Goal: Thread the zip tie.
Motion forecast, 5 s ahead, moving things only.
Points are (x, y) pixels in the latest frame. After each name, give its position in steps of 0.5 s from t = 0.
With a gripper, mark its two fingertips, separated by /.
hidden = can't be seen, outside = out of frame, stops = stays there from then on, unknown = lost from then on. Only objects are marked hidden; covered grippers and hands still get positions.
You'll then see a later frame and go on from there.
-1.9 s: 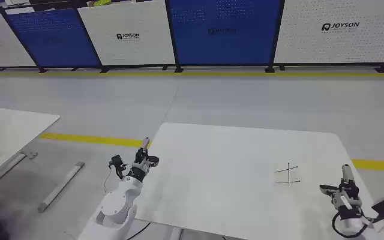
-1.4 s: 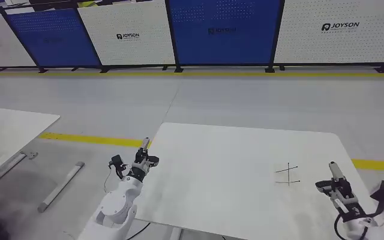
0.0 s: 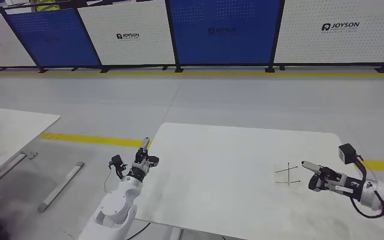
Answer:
robot's right gripper: (303, 162)/(309, 182) (306, 159)/(307, 184) (295, 163)/(302, 189) (300, 163)/(304, 185) (301, 163)/(304, 184) (298, 164)/(308, 178) (296, 162)/(308, 178) (292, 163)/(308, 182) (293, 169)/(310, 188) (294, 167)/(310, 186) (295, 171)/(305, 183)

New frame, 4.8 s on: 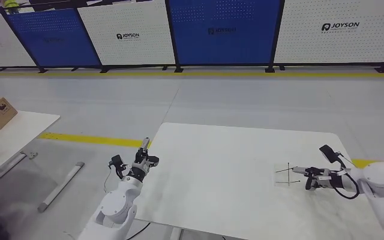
black zip tie: (288, 182) (288, 182) (288, 182) (289, 181) (290, 180) (293, 177) (291, 175) (286, 176) (279, 174) (267, 168) (251, 162)
robot's right gripper: (293, 167)/(307, 185) (295, 173)/(304, 184) (296, 176)/(302, 182) (295, 177)/(300, 182) (299, 178)/(299, 178) (305, 175)/(305, 176) (305, 175)/(305, 175) (296, 175)/(296, 175) (296, 175)/(296, 175) (281, 158)/(281, 159) (263, 160)/(263, 160)

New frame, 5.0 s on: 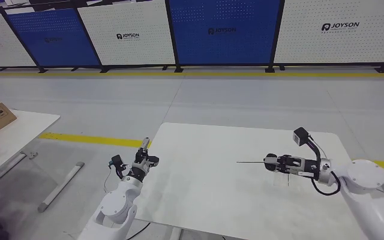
black zip tie: (251, 162) (241, 164) (235, 167) (236, 159) (236, 157) (235, 157) (235, 156) (239, 151) (235, 152) (234, 152) (228, 147)
robot's left gripper: (154, 157)/(146, 137) (154, 157)/(146, 137) (154, 157)/(146, 137) (154, 157)/(146, 137) (154, 157)/(146, 137) (154, 157)/(146, 137) (154, 157)/(146, 137) (158, 162)/(152, 139) (175, 179)/(168, 150) stops
robot's right gripper: (263, 160)/(263, 160) (256, 161)/(256, 161) (246, 164)/(246, 164) (246, 158)/(246, 158) (247, 154)/(247, 154) (247, 153)/(247, 153) (245, 154)/(245, 154) (247, 149)/(247, 149) (242, 150)/(242, 150) (242, 150)/(242, 149) (233, 143)/(233, 143)

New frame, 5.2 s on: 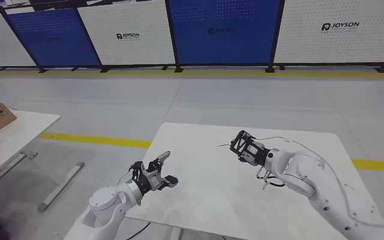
black zip tie: (226, 145) (219, 145) (214, 148) (209, 153) (206, 155) stops
robot's left gripper: (176, 179)/(168, 150) (180, 180)/(171, 150) (192, 180)/(180, 147) (193, 179)/(181, 145) (201, 178)/(188, 144) (203, 172)/(192, 140) (204, 171)/(193, 139) (205, 157)/(202, 151) (204, 156)/(204, 153) (208, 160)/(204, 149) (206, 154)/(205, 154)
robot's right gripper: (231, 145)/(231, 144) (229, 144)/(229, 144) (217, 151)/(217, 151) (216, 152)/(216, 152) (210, 157)/(210, 157) (210, 157)/(210, 157) (210, 157)/(210, 157) (210, 157)/(210, 157) (210, 157)/(210, 157) (210, 157)/(210, 157) (210, 158)/(211, 151)

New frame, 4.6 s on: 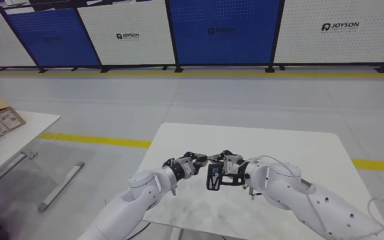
cardboard box: (9, 118) (10, 118) (10, 118) (10, 118) (10, 119) (10, 119) (11, 119) (11, 119) (10, 119) (7, 122) (4, 125)
robot's left gripper: (206, 155)/(206, 153) (204, 154)/(204, 154) (201, 155)/(201, 154) (198, 152)/(198, 152) (200, 153)/(200, 153) (200, 153)/(200, 153) (200, 153)/(200, 153) (210, 157)/(210, 156) (207, 154)/(207, 154) (209, 155)/(209, 154) (211, 156)/(211, 156)
robot's right gripper: (210, 157)/(210, 157) (211, 161)/(215, 145) (229, 165)/(249, 136) (224, 164)/(245, 139) (235, 152)/(245, 151) (236, 156)/(244, 158) (238, 156)/(238, 173) (238, 156)/(238, 173) (233, 156)/(232, 173) (228, 154)/(230, 170) (218, 156)/(224, 169)

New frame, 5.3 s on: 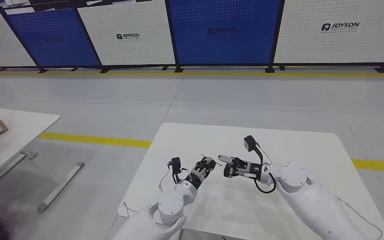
black zip tie: (212, 160) (212, 159) (212, 159) (213, 159) (213, 159) (214, 163) (216, 167) (218, 172) stops
robot's left gripper: (211, 157)/(211, 156) (212, 155)/(212, 155) (211, 156)/(211, 155) (212, 156)/(212, 156) (210, 169)/(212, 148) (209, 173)/(213, 153) (209, 173)/(213, 153) (211, 177)/(216, 157) (214, 176)/(217, 157) (215, 177)/(218, 159) (221, 170)/(222, 167)
robot's right gripper: (220, 156)/(224, 170) (218, 159)/(221, 169) (218, 161)/(220, 166) (218, 163)/(218, 164) (218, 162)/(218, 163) (221, 169)/(221, 169) (223, 173)/(223, 173) (226, 175)/(226, 175) stops

